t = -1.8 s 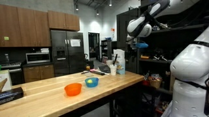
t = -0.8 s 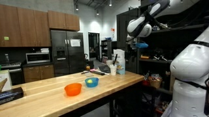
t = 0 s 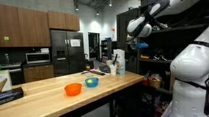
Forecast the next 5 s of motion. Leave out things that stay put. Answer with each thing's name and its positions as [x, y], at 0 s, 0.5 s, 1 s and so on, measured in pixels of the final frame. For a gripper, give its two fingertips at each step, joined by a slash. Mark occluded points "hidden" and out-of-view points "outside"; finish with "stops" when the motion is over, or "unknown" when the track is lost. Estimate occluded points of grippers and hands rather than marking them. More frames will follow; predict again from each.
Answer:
gripper: [133, 63]/[128, 64] [133, 63]/[128, 64] [133, 63]/[128, 64] [133, 63]/[128, 64] [133, 63]/[128, 64] [133, 63]/[128, 64] [133, 63]/[128, 64] [133, 63]/[128, 64] [133, 63]/[128, 64] [133, 63]/[128, 65] [134, 65]/[134, 67]

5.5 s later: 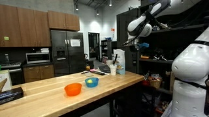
gripper: [134, 65]/[135, 67] [134, 65]/[135, 67] [133, 65]/[135, 67] [118, 67]/[122, 69] [98, 74]/[103, 75] [97, 75]/[102, 77] [97, 78]/[102, 80] [98, 77]/[104, 80] [97, 75]/[101, 78] [97, 80]/[102, 83] [95, 79]/[100, 83]

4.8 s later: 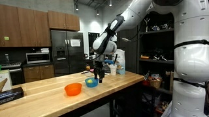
blue bowl: [92, 82] [92, 82] [91, 82] [91, 82] [91, 83] [90, 82] [88, 79] [85, 76] [80, 77] [77, 79] [75, 80]
yellow ball: [90, 82] [90, 82] [90, 82] [90, 82] [90, 81] [89, 80] [87, 77] [84, 75] [79, 76] [76, 78] [74, 79]
gripper: [97, 80]/[102, 83] [93, 79]/[98, 84] [96, 86]/[100, 90] [95, 86]/[97, 89] [94, 87]/[95, 87] [93, 85]/[93, 86] [93, 83]/[93, 83] [90, 79]/[90, 80] [84, 80]/[84, 81] [81, 82]/[81, 82] [79, 83]/[79, 83]

